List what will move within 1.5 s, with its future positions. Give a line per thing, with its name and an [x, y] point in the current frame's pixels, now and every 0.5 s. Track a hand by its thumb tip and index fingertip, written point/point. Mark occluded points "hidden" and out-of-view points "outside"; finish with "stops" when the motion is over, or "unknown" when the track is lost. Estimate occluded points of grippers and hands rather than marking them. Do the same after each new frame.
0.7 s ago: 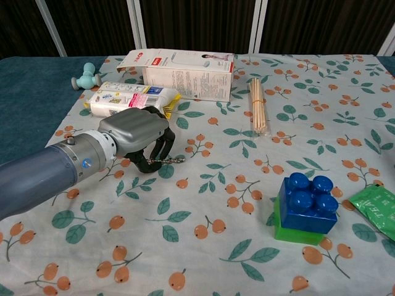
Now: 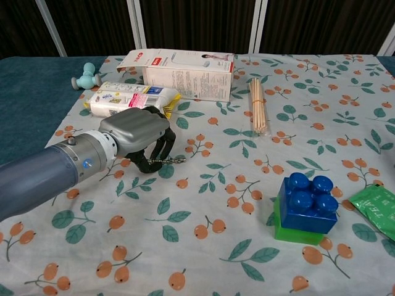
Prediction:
metal beaded hair clip: [167, 161] [167, 161] [169, 158] [180, 128]
robot hand: [159, 165]/[162, 159] [159, 165]/[162, 159] [161, 162]/[163, 156] [172, 132]/[175, 126]

